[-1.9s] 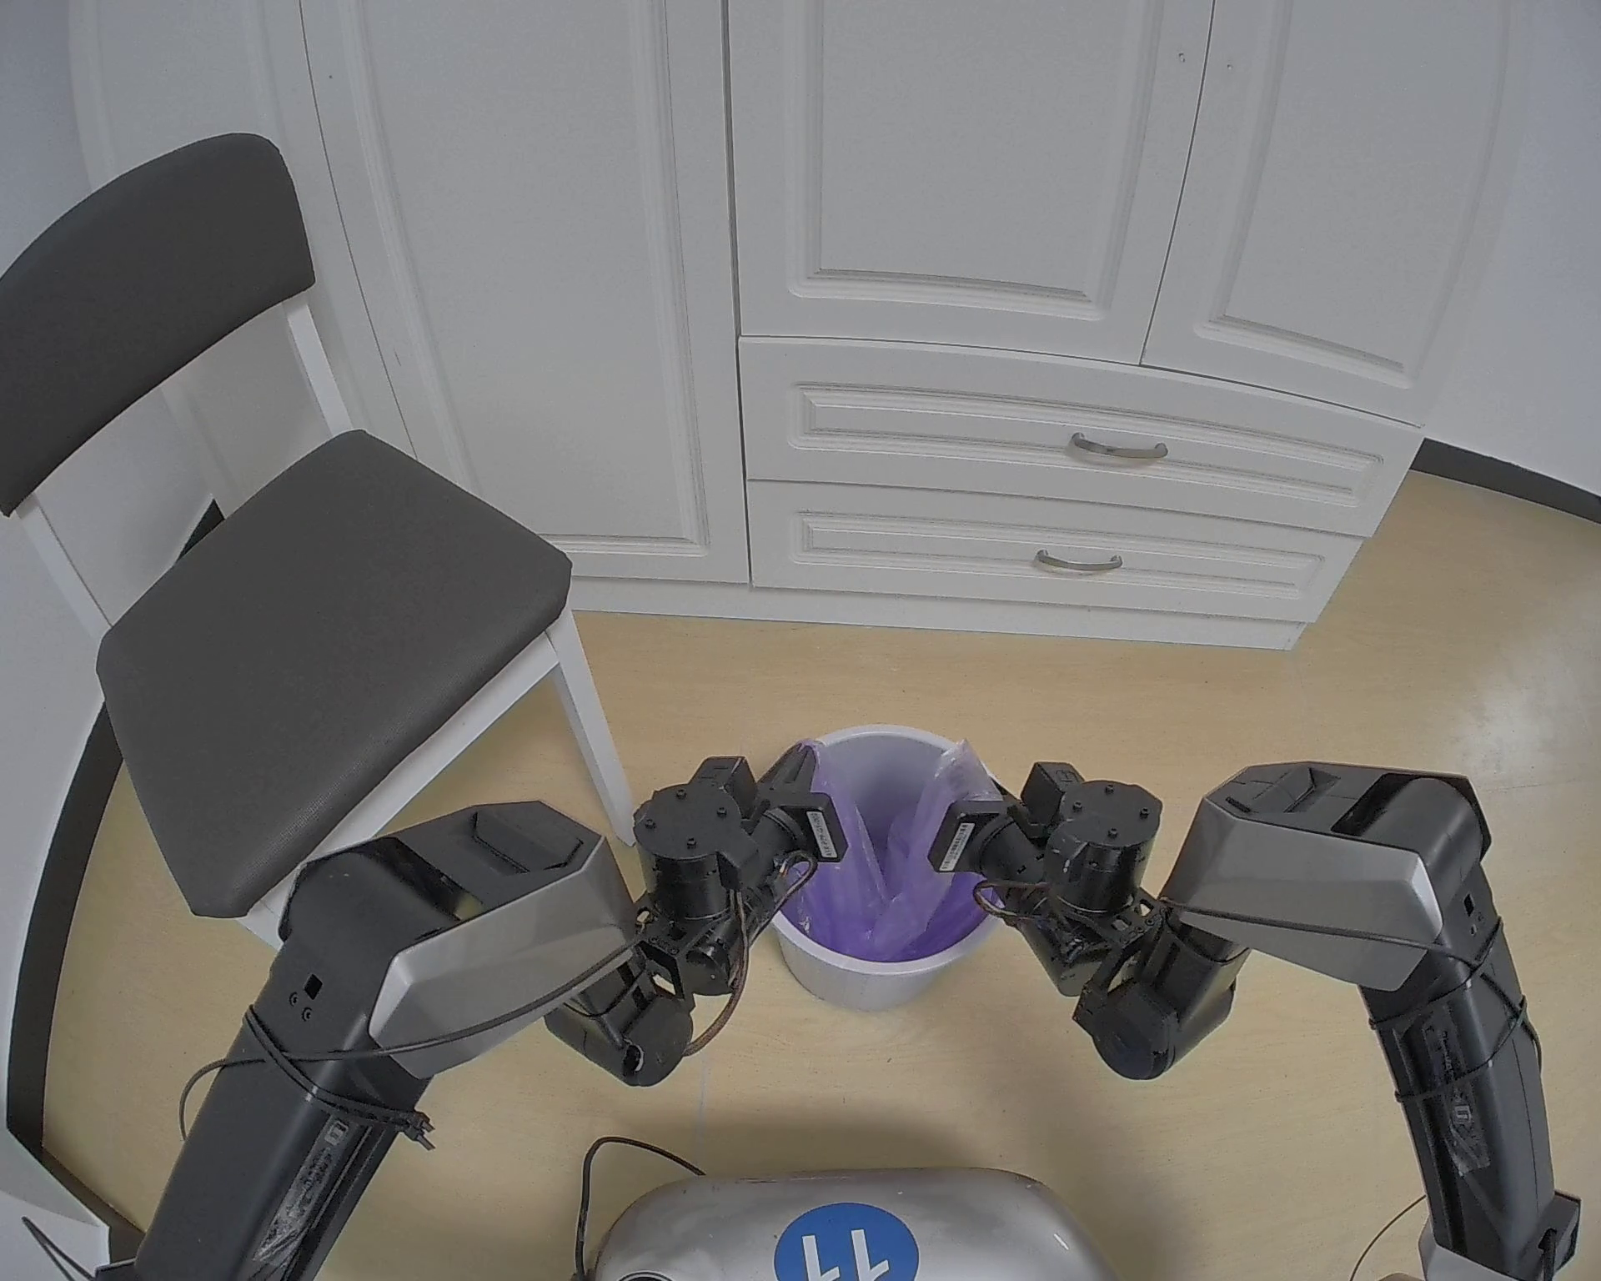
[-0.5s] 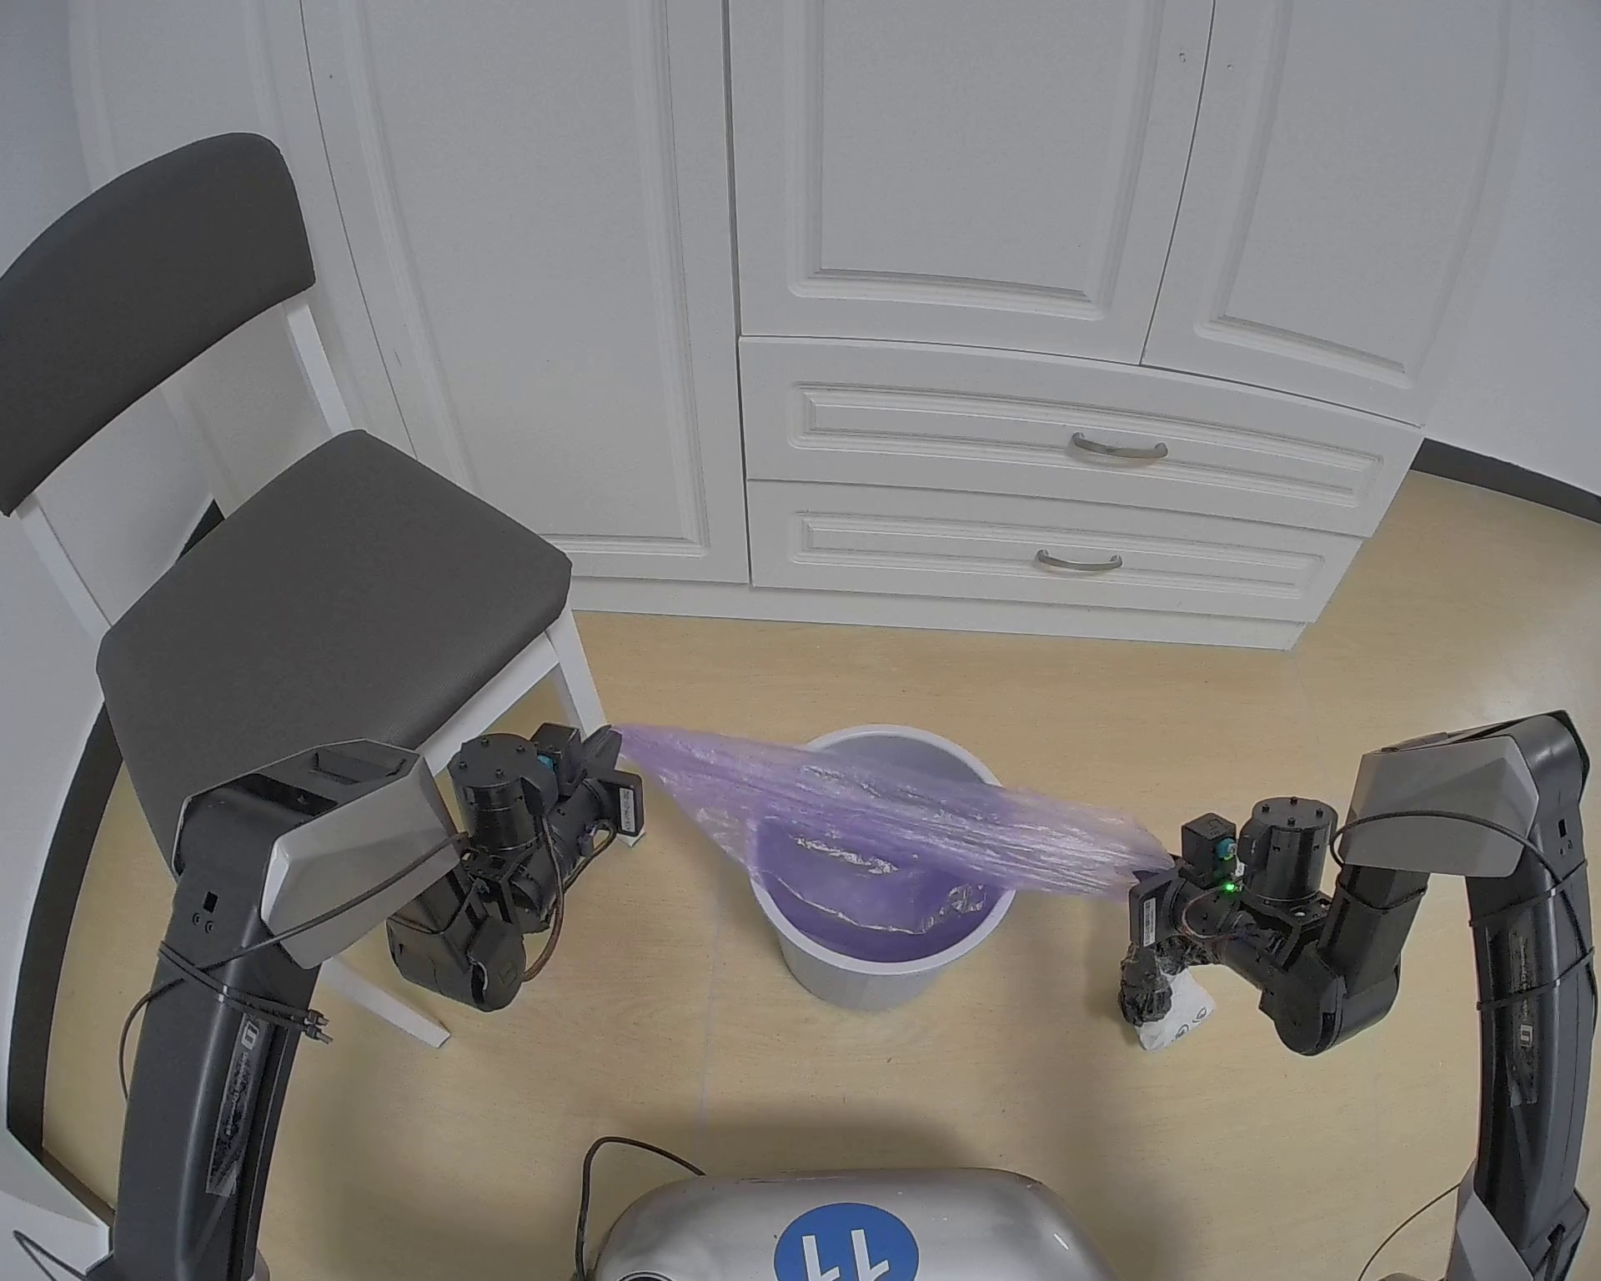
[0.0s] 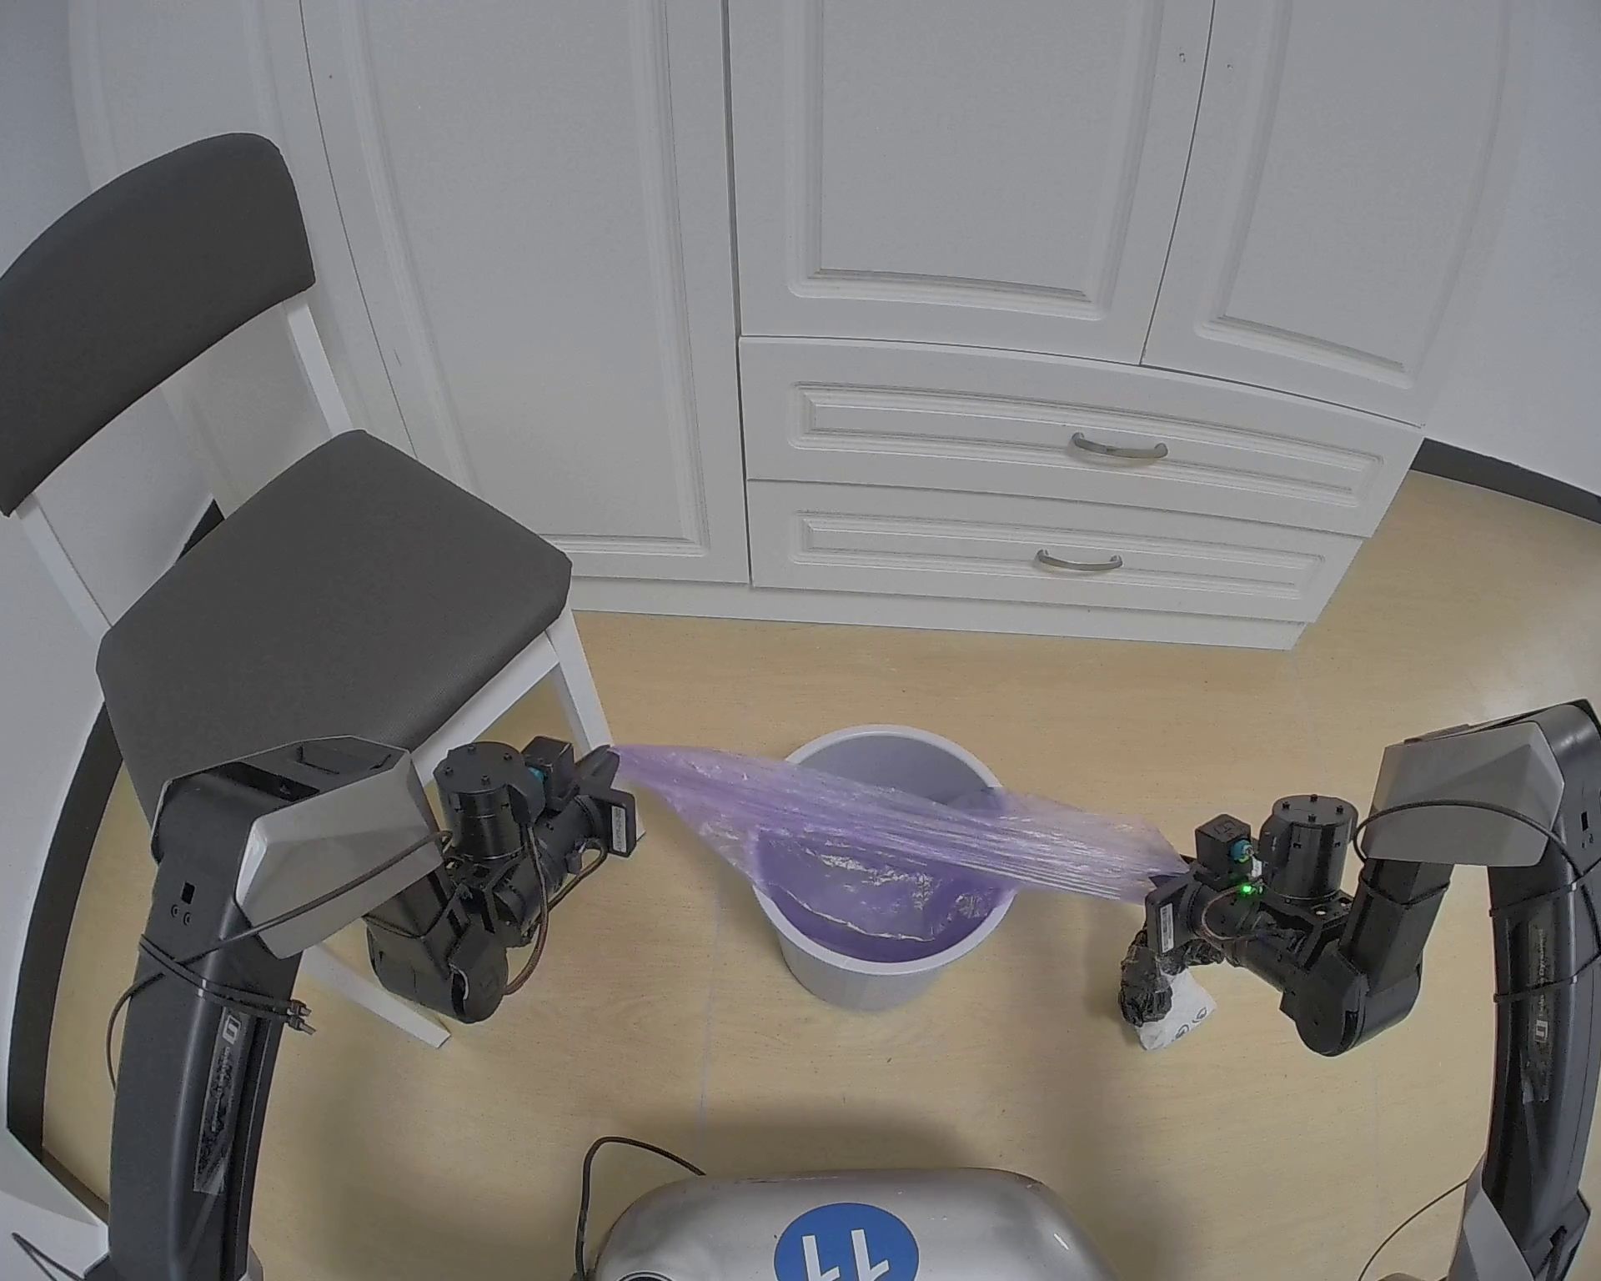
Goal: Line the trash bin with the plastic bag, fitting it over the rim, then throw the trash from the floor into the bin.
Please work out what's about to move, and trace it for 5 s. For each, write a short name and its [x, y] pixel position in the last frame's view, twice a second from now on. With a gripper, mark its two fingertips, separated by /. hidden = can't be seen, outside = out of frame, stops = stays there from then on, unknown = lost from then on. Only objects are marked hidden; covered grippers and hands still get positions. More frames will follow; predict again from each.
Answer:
purple plastic bag: [883, 843] [913, 883] [926, 876] [931, 851] [932, 876] [930, 902] [921, 916] stops
robot's left gripper: [605, 751]/[611, 753] [623, 814]/[629, 816] [631, 790]/[636, 792] [670, 737]/[676, 738] [675, 825]/[681, 827] [631, 889]/[636, 892] [610, 911]/[615, 915] [593, 911]/[598, 915] [615, 916]/[621, 920] [637, 882]/[643, 885] [630, 873]/[636, 875]
robot's right gripper: [1149, 859]/[1154, 857] [1177, 909]/[1181, 905] [1188, 862]/[1192, 858] [1176, 757]/[1181, 756] [1164, 848]/[1169, 845] [1183, 945]/[1188, 941] [1188, 984]/[1192, 978] [1200, 996]/[1204, 991] [1174, 960]/[1178, 955] [1163, 952]/[1167, 948] [1147, 961]/[1172, 933]

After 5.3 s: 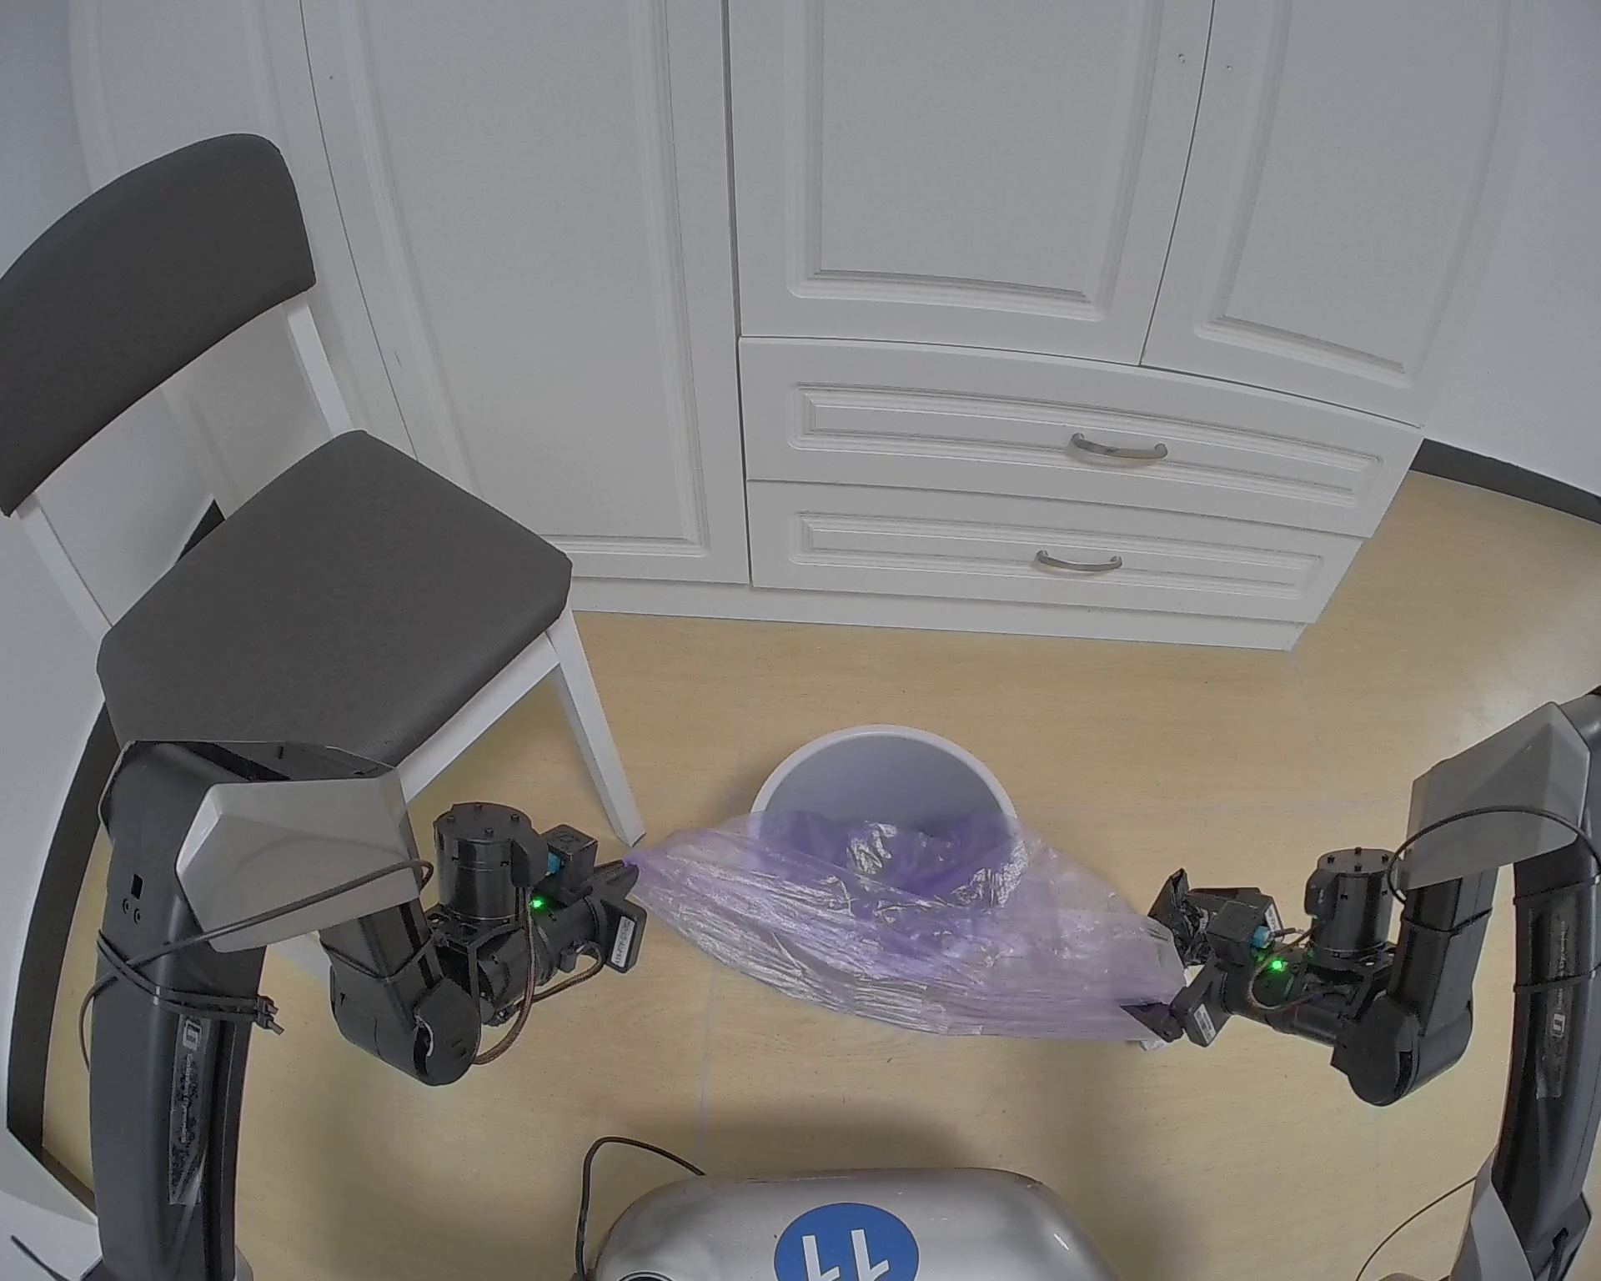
purple plastic bag: [918, 926] [921, 918] [906, 923] [891, 913] [885, 903] [880, 896] [875, 895] stops
robot's left gripper: [626, 866]/[632, 868] [621, 864]/[626, 867] [618, 862]/[623, 865] [634, 828]/[640, 830] [651, 782]/[657, 785] [654, 780]/[660, 783] [654, 781]/[660, 784] [650, 785]/[656, 787] [640, 794]/[646, 796] [630, 801]/[649, 808] [597, 830]/[693, 895]
robot's right gripper: [1120, 994]/[1191, 904] [1201, 945]/[1252, 841] [1182, 922]/[1239, 821] [1025, 939]/[1125, 853] [885, 985]/[1002, 917] [828, 984]/[949, 932] [839, 934]/[959, 897] [882, 902]/[1000, 871] [913, 887]/[1028, 859] stops

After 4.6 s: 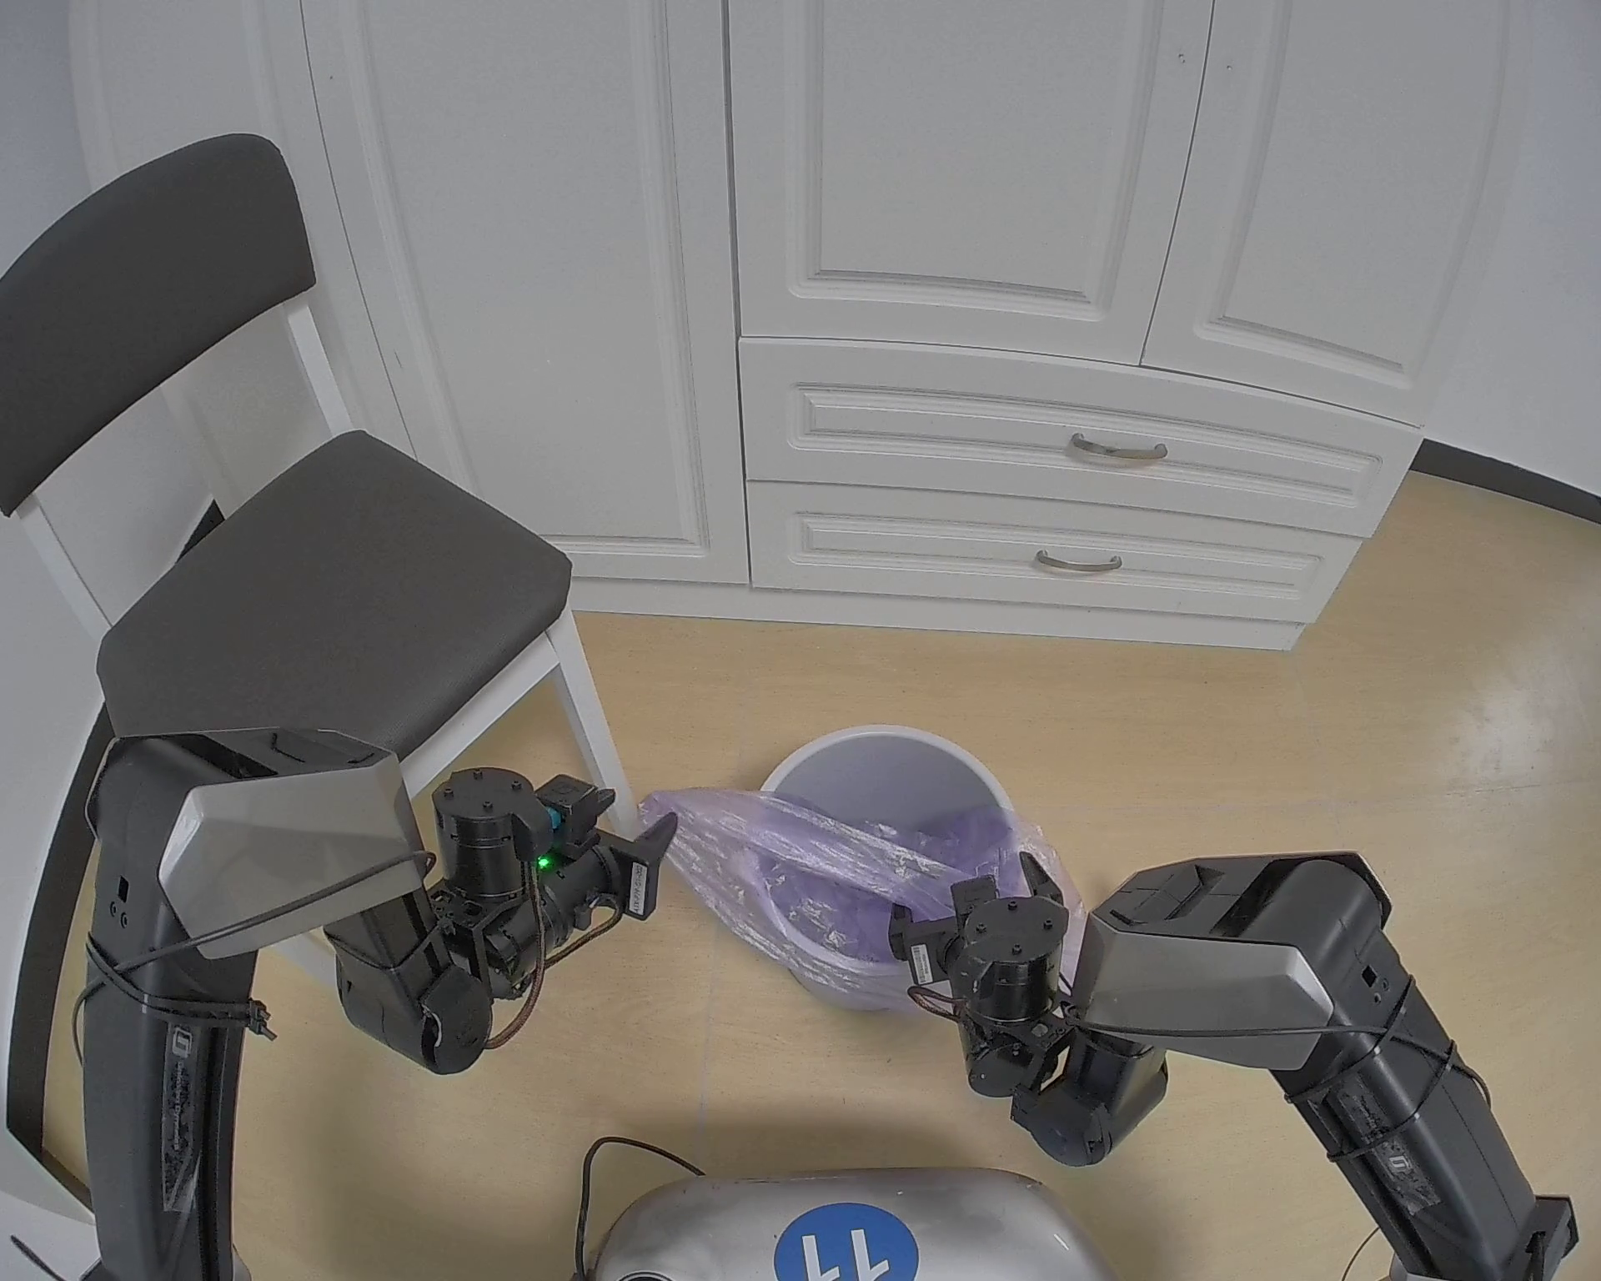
purple plastic bag: [866, 898] [866, 898] [876, 898] [867, 882] [859, 865] [857, 848] [861, 831] [862, 830] stops
robot's left gripper: [611, 795]/[668, 816] [586, 821]/[682, 889] [573, 802]/[672, 872] [582, 807]/[681, 879] [587, 815]/[685, 882] [582, 807]/[681, 870] [577, 804]/[677, 864] [575, 800]/[676, 859] [576, 801]/[676, 860] [575, 803]/[675, 862] [595, 814]/[696, 869]
robot's right gripper: [909, 886]/[1022, 858] [909, 888]/[1022, 861] [957, 875]/[966, 873] [930, 837]/[936, 836] [925, 744]/[931, 742] [902, 698]/[907, 696] [893, 661]/[898, 659] [926, 662]/[931, 659] [915, 663]/[964, 638] [880, 692]/[977, 635] [903, 835]/[1017, 789]

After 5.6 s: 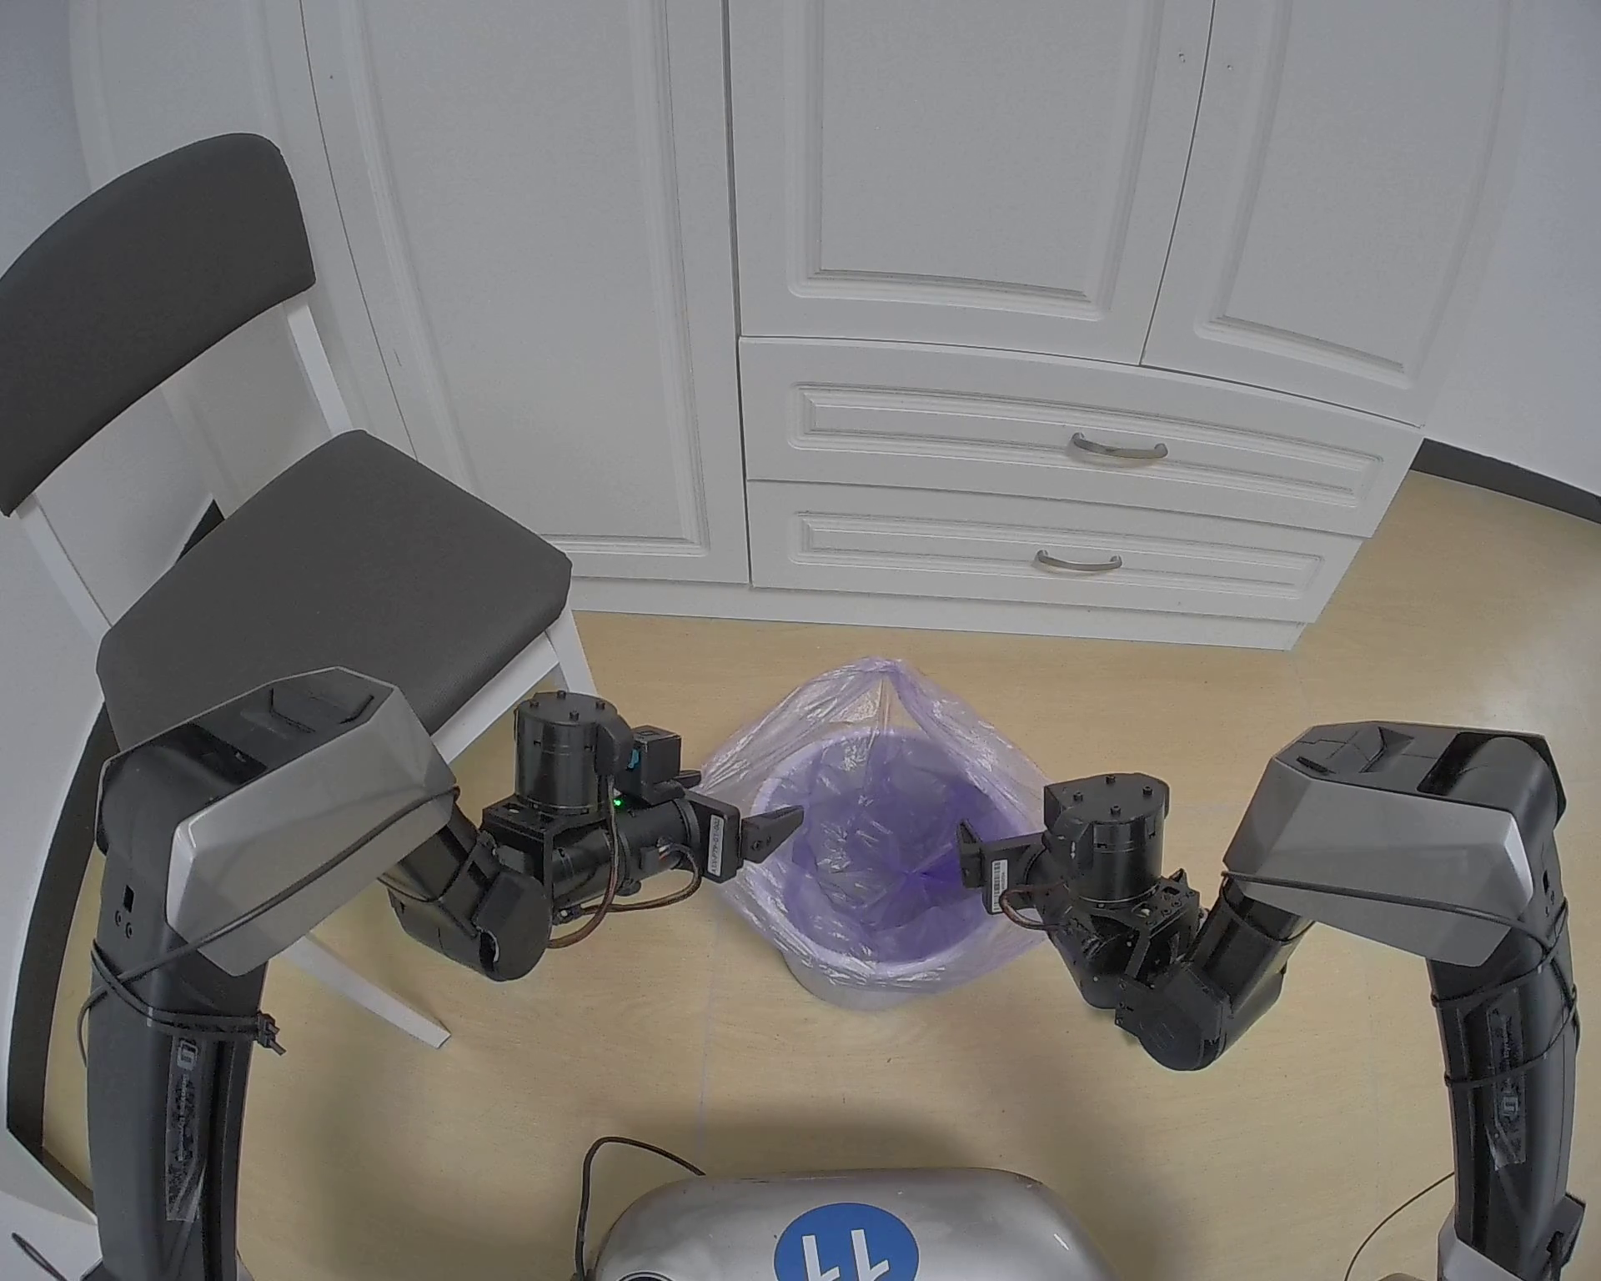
robot's left gripper: [696, 776]/[794, 808] [671, 775]/[768, 812] [657, 774]/[754, 808] [649, 759]/[746, 788] [654, 741]/[752, 767] [646, 723]/[746, 742] [645, 713]/[744, 729] [646, 697]/[746, 705] [651, 704]/[750, 713] [653, 710]/[751, 719] [651, 721]/[748, 729]
robot's right gripper: [966, 824]/[1081, 803] [988, 833]/[1098, 815] [1021, 795]/[1126, 787] [1049, 767]/[1151, 765] [1071, 735]/[1169, 740] [1029, 721]/[1133, 726] [1030, 729]/[1132, 733] [1041, 737]/[1140, 742] [1042, 731]/[1132, 754] [1019, 726]/[1102, 761] [1021, 744]/[1104, 776]

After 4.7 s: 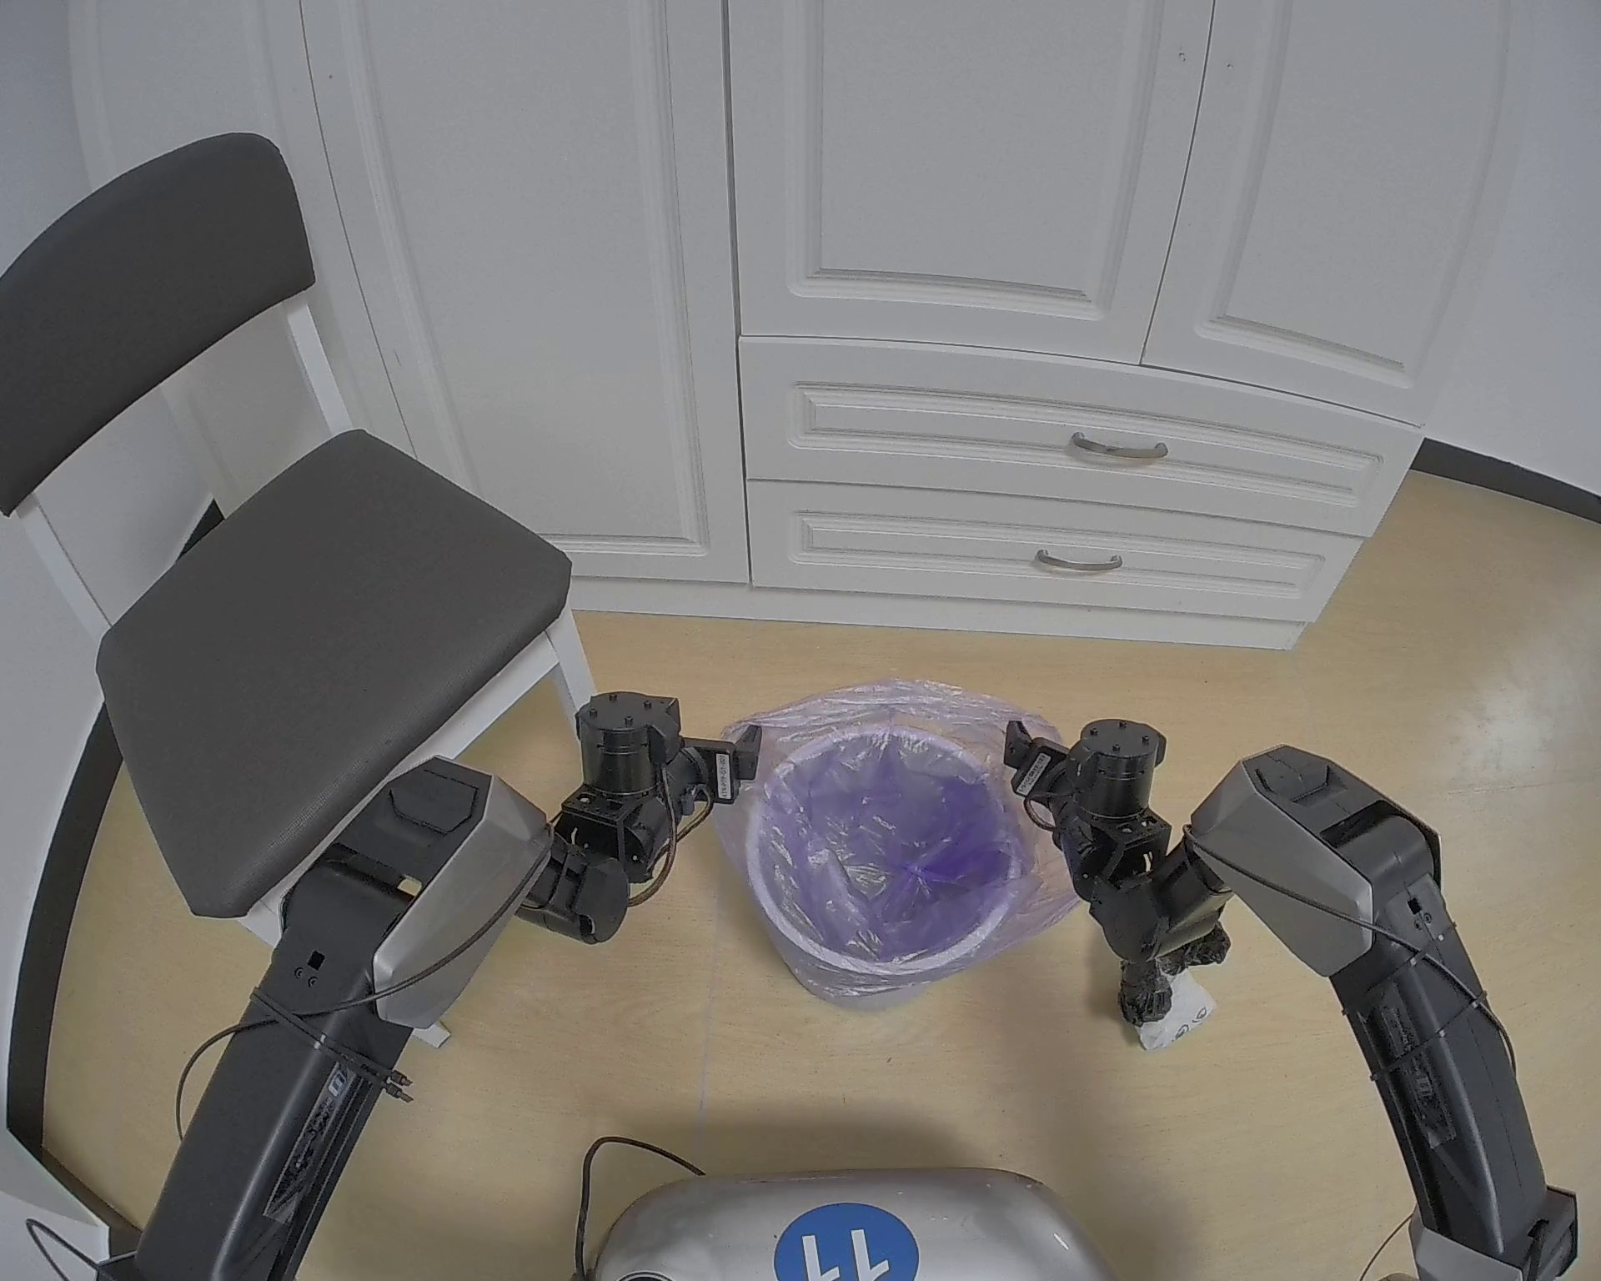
purple plastic bag: [893, 838] [897, 838] [898, 840] [896, 847] [892, 858] [889, 869] stops
robot's left gripper: [654, 717]/[751, 725] [648, 719]/[745, 726] [645, 711]/[742, 718] [646, 716]/[742, 723] [635, 744]/[728, 745] [626, 770]/[720, 773] [630, 783]/[724, 787] [624, 767]/[719, 771] [604, 768]/[697, 798] [618, 806]/[706, 841] [653, 788]/[737, 821]
robot's right gripper: [1020, 722]/[1102, 757] [1014, 747]/[1097, 778] [1030, 731]/[1112, 765] [1032, 758]/[1111, 790] [1026, 769]/[1105, 802] [1030, 798]/[1111, 829] [1036, 794]/[1117, 828] [1050, 751]/[1137, 787] [966, 759]/[1071, 778] [954, 760]/[1060, 778] [951, 761]/[1058, 779]

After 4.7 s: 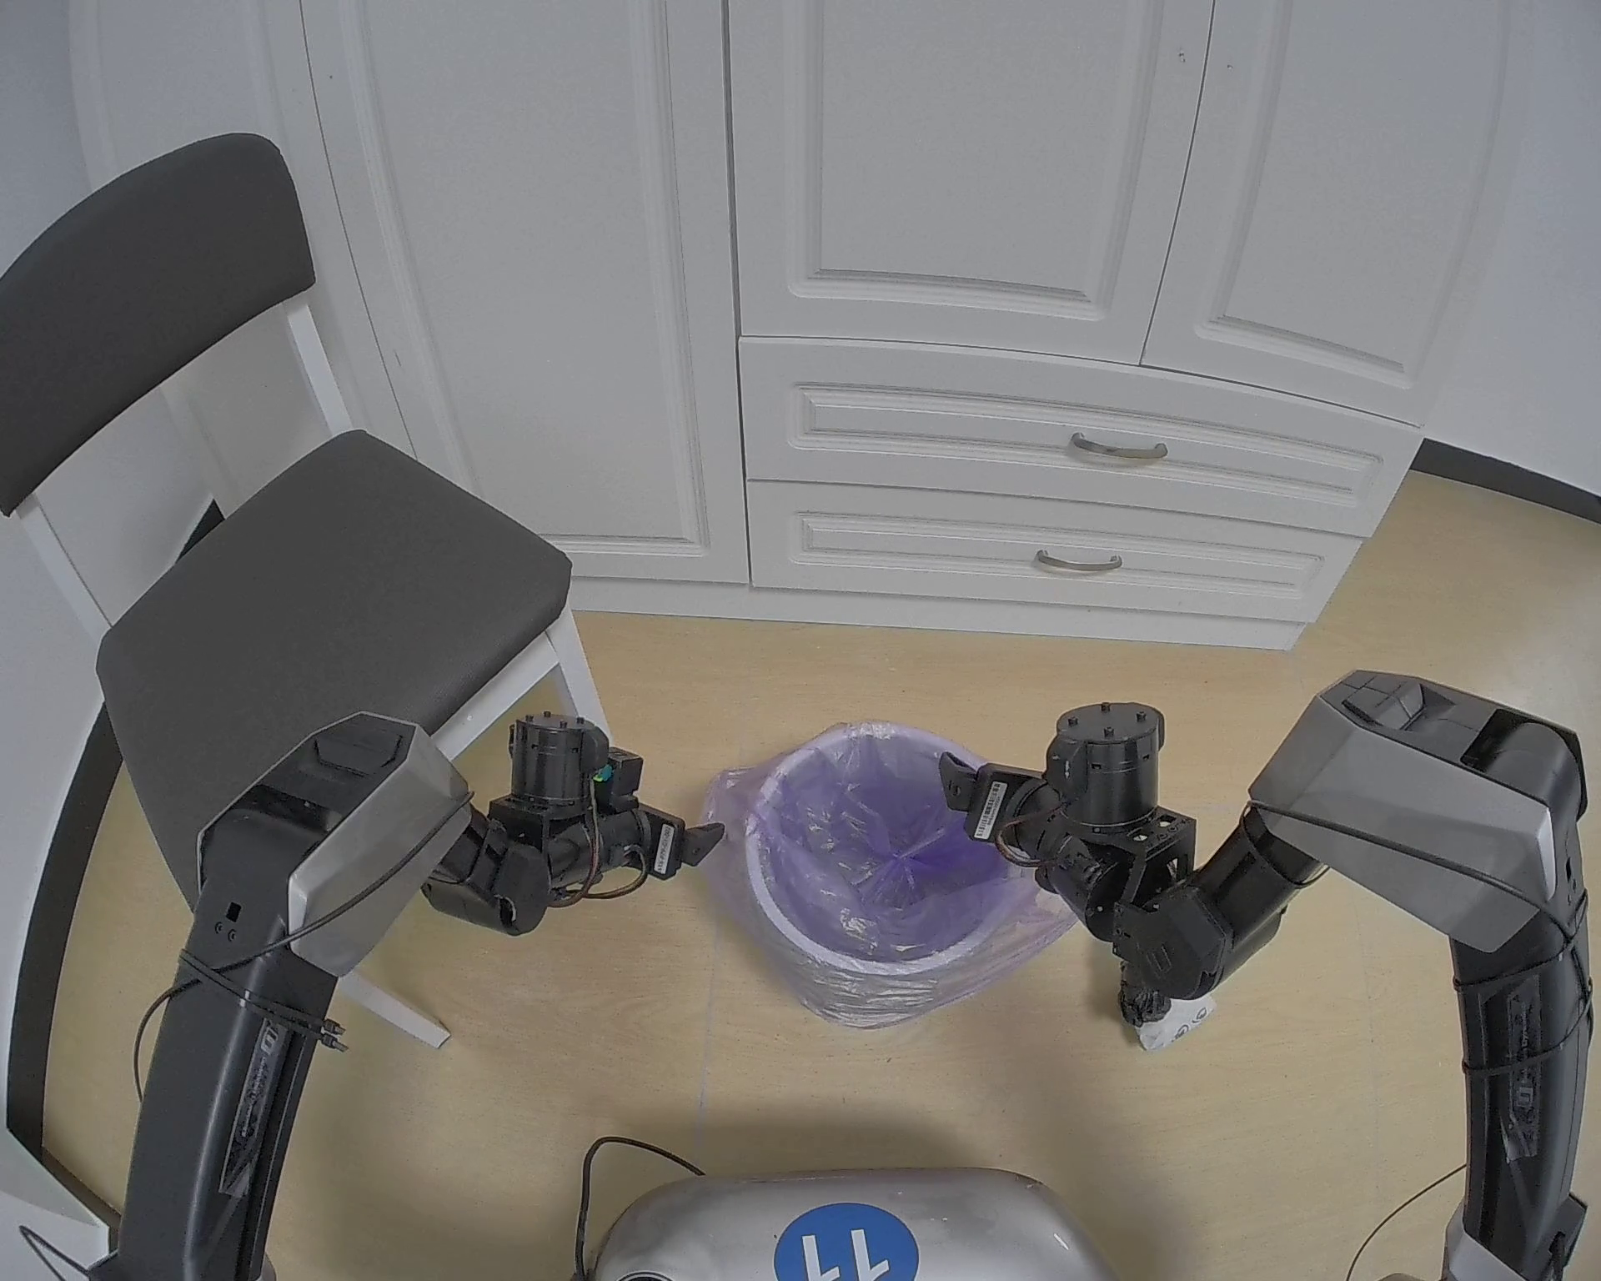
robot's left gripper: [630, 792]/[716, 825] [662, 813]/[744, 846] [661, 799]/[743, 829] [613, 797]/[693, 836] [602, 771]/[685, 816] [606, 751]/[691, 798] [604, 739]/[690, 787] [601, 726]/[688, 775] [596, 718]/[684, 767] stops
robot's right gripper: [952, 759]/[1059, 777] [942, 777]/[1050, 792] [910, 825]/[1018, 833] [910, 844]/[1020, 842] [888, 842]/[993, 788] [878, 808]/[956, 726] [895, 831]/[963, 750] [861, 858]/[922, 774] [820, 902]/[881, 809] [800, 905]/[861, 807] [794, 911]/[855, 810]

